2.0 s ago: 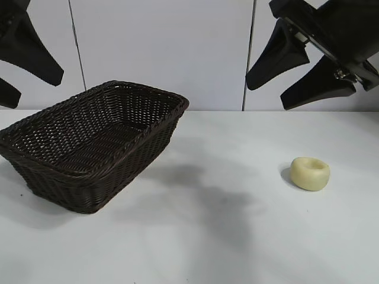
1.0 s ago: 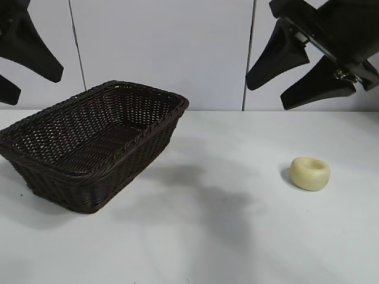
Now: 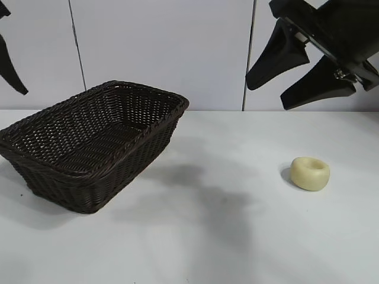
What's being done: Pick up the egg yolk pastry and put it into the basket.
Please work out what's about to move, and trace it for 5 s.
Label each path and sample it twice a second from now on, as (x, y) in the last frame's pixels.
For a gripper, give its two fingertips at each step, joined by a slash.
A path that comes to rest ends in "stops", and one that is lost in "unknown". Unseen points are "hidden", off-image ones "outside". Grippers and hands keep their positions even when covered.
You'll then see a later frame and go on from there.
dark brown wicker basket: (93, 146) (93, 146) (93, 146) (93, 146) (92, 147) (96, 148) (122, 126) (116, 127) (131, 136) (141, 147) (142, 166)
left gripper: (25, 93)/(0, 114) (25, 112)/(1, 138) (36, 141)/(4, 176) (45, 165)/(7, 206) (35, 166)/(23, 190) (34, 167)/(27, 182) (51, 138)/(44, 149) (37, 138)/(28, 147) (54, 132)/(45, 138) (69, 135)/(59, 141) (74, 155)/(64, 160)

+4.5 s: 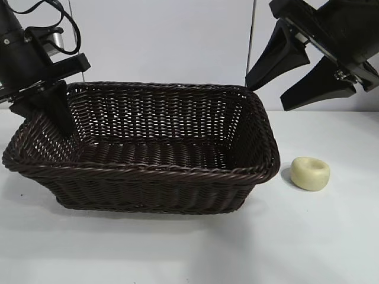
dark brown wicker basket: (142, 147) (142, 167) (142, 173) stops
left gripper: (69, 135)/(60, 141) (74, 156)/(64, 161) (75, 164)/(64, 168) (87, 140)/(43, 149) (55, 111)/(8, 117) (12, 114)/(0, 118) outside outside outside outside outside

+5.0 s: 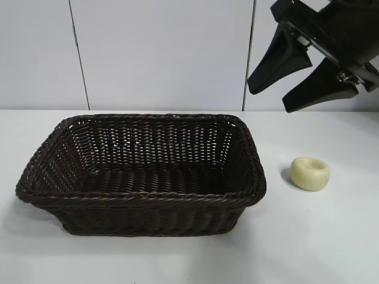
pale yellow egg yolk pastry: (310, 173) (310, 173) (310, 173) (310, 173) (310, 173) (310, 173) (310, 173) (312, 171) (321, 134) (316, 106) (272, 97)
right gripper: (251, 92)/(287, 111) (251, 92)/(287, 111) (252, 89)/(287, 108) (295, 96)/(335, 106) (333, 104)/(376, 107) (308, 135)/(352, 139) (290, 168)/(334, 174) (304, 175)/(327, 170) (313, 140)/(336, 133) (306, 110)/(332, 104) (262, 104)/(289, 96)

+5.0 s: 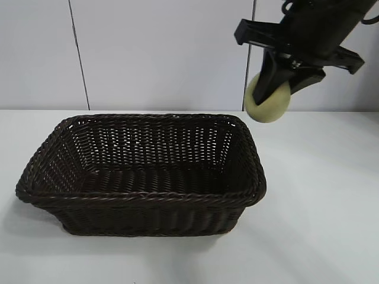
pale yellow egg yolk pastry: (267, 98) (192, 101) (160, 107) (160, 168) (160, 182) stops
right gripper: (257, 104)/(284, 96) (182, 108)/(210, 99) (151, 115)/(177, 109) (150, 175)/(177, 167) (136, 184)/(185, 179) (131, 148)/(180, 147) (166, 126)/(213, 123) (240, 115)/(285, 112) (322, 104)/(368, 104) (331, 102)/(378, 102) outside

